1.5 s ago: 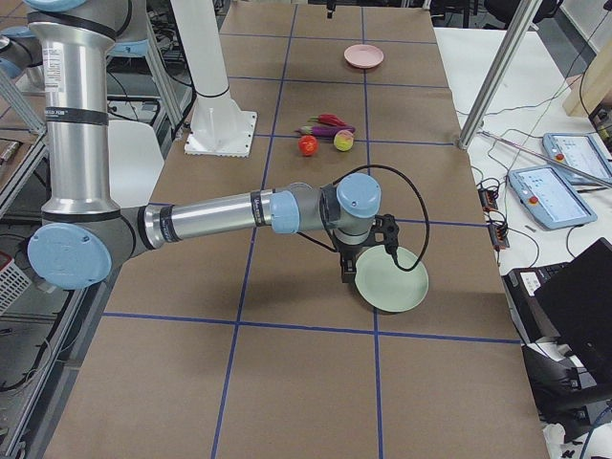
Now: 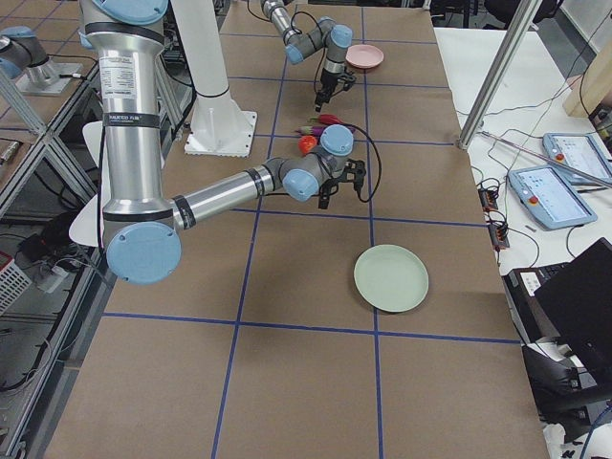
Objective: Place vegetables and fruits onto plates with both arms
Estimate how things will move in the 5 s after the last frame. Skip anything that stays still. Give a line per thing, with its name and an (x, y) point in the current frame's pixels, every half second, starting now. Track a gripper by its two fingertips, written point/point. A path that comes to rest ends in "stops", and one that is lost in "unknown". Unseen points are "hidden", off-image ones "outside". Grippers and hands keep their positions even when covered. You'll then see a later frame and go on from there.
red chili pepper: (328, 120) (328, 120) (328, 120) (335, 101) (345, 70) (349, 53) (350, 44) (350, 44) (350, 44) (354, 47) (360, 52)
red pomegranate: (308, 145) (308, 145) (308, 145) (308, 145) (308, 145) (308, 145) (308, 145) (308, 145) (308, 145) (317, 145) (333, 145)
robot's left gripper: (325, 105)/(317, 113) (325, 113)/(317, 121) (329, 118)/(322, 125) (331, 112)/(328, 116) (338, 74)/(337, 77) (344, 47)/(343, 50) (344, 44)/(343, 47) (344, 44)/(343, 47) (344, 44)/(343, 47) (345, 45)/(344, 49) (358, 48)/(358, 52)
robot's right gripper: (324, 180)/(322, 204) (320, 175)/(318, 198) (319, 175)/(317, 198) (318, 173)/(315, 195) (315, 155)/(309, 175) (304, 137)/(297, 155) (306, 131)/(299, 150) (311, 133)/(304, 151) (310, 136)/(304, 153) (313, 131)/(308, 146) (334, 126)/(327, 142)

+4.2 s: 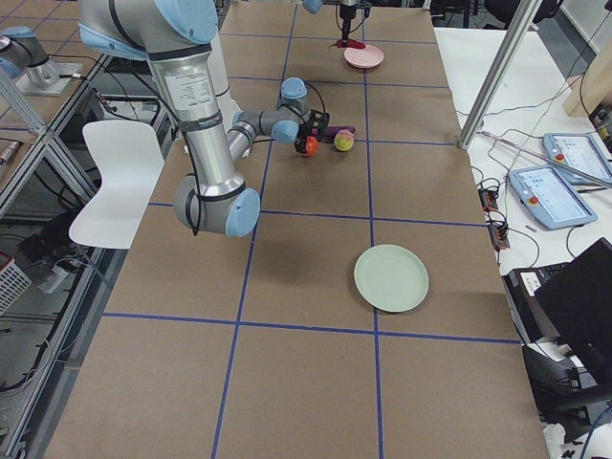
red chili pepper: (350, 44) (356, 49) (362, 55) stops
purple eggplant: (326, 131) hidden hidden (326, 131) (326, 131) (326, 131) (326, 131) (326, 131) (329, 124) (339, 100) (350, 75)
red pomegranate: (308, 145) (323, 145) (339, 145) (359, 171) (374, 211) (385, 250) (395, 290) (380, 281) (367, 273) stops
robot's left gripper: (344, 44)/(343, 48) (348, 46)/(348, 50) (362, 49)/(362, 54) (368, 46)/(370, 56) (356, 69)/(358, 78) (334, 102)/(335, 114) (327, 123)/(326, 136) (324, 128)/(323, 140) (329, 127)/(329, 133) (350, 90)/(350, 95) (355, 64)/(355, 69)
robot's right gripper: (310, 136)/(304, 152) (321, 127)/(315, 143) (341, 130)/(334, 146) (359, 162)/(355, 180) (385, 214)/(383, 234) (393, 266)/(392, 288) (391, 270)/(390, 297) (392, 264)/(391, 291) (391, 239)/(389, 266) (370, 184)/(365, 207) (348, 154)/(342, 175)

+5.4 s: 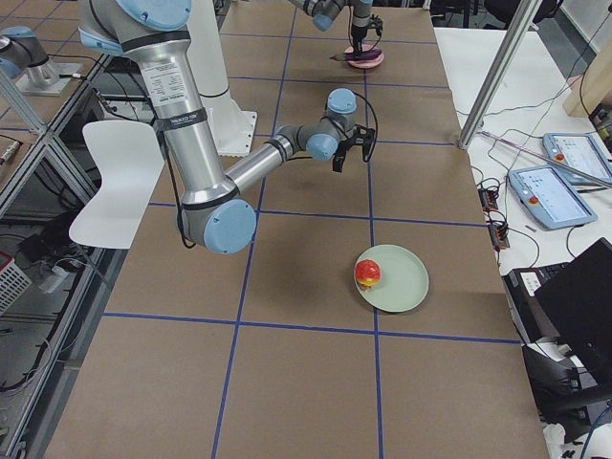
yellow-pink peach: hidden hidden (343, 141) (343, 141) (343, 141) (343, 141) (345, 140) (351, 138) (361, 150) (382, 200) (402, 249)
robot's left gripper: (354, 57)/(354, 61) (357, 50)/(358, 55) (359, 44)/(360, 57) (358, 41)/(360, 53) (355, 40)/(358, 52) (354, 40)/(357, 51) (354, 40)/(357, 51) (353, 38)/(355, 50) (352, 37)/(354, 48) (350, 33)/(352, 45) (349, 32)/(351, 44)
robot's right gripper: (346, 150)/(339, 171) (342, 147)/(335, 167) (337, 133)/(330, 152) (341, 128)/(333, 146) (348, 129)/(339, 146) (350, 129)/(340, 145) (348, 131)/(337, 146) (348, 131)/(338, 145) (367, 132)/(356, 147) (396, 180)/(389, 198) (404, 238)/(399, 258)

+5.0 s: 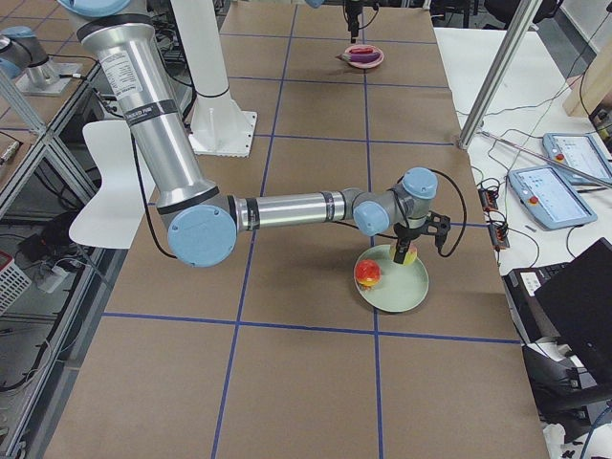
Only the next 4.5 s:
yellow-pink peach: (404, 253) (400, 263) (396, 273) (393, 279) stops
robot's left gripper: (349, 32)/(351, 44) (348, 32)/(350, 44) (343, 24)/(343, 35) (343, 4)/(340, 13) outside/(336, 0) outside stops
robot's right gripper: (404, 241)/(398, 261) (397, 258)/(390, 282) (409, 246)/(402, 272) (404, 263)/(402, 295) (379, 279)/(383, 314) (357, 263)/(360, 297) (353, 258)/(357, 292) (347, 258)/(353, 291) (350, 252)/(356, 285) (348, 246)/(355, 279)

